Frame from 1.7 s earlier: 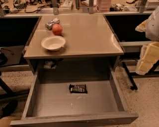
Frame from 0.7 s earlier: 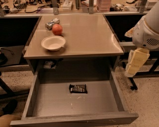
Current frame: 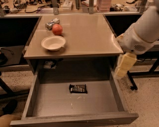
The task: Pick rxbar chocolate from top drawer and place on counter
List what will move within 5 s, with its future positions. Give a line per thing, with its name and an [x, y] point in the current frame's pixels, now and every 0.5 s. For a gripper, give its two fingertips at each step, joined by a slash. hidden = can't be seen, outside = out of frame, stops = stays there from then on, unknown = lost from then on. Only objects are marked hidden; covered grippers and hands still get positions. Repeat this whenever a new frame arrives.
robot gripper with yellow fingers: [118, 78]/[116, 40] [101, 81]/[103, 47] [93, 85]/[96, 54] [90, 87]/[94, 59] [88, 88]/[92, 61] [86, 91]/[90, 64] [85, 93]/[88, 67] [83, 95]/[85, 69] [81, 97]/[82, 72] [78, 98]/[79, 74] [77, 96]/[78, 76]

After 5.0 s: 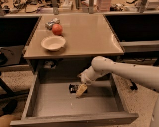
black rxbar chocolate bar: [78, 89] [78, 87] [79, 86] [82, 84] [83, 81] [83, 78] [83, 71] [82, 63] [82, 59] [84, 48] [86, 41]
robot gripper with yellow fingers: [77, 96]/[78, 76] [76, 91]/[76, 80] [76, 90]/[76, 81] [78, 87]/[78, 79] [79, 85]/[79, 75] [78, 82]/[79, 71] [78, 75]/[79, 64] [78, 68]/[78, 56] [77, 64]/[77, 52] [80, 52]/[79, 40] [82, 45]/[81, 34]

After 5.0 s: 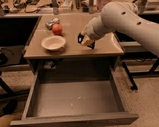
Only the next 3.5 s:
robot gripper with yellow fingers: [82, 45]/[81, 34] [83, 45]/[82, 35] [83, 46]/[82, 36] [82, 47]/[82, 37] [82, 46]/[82, 37] [82, 45]/[82, 34] [84, 50]/[84, 29] [85, 54]/[85, 25]

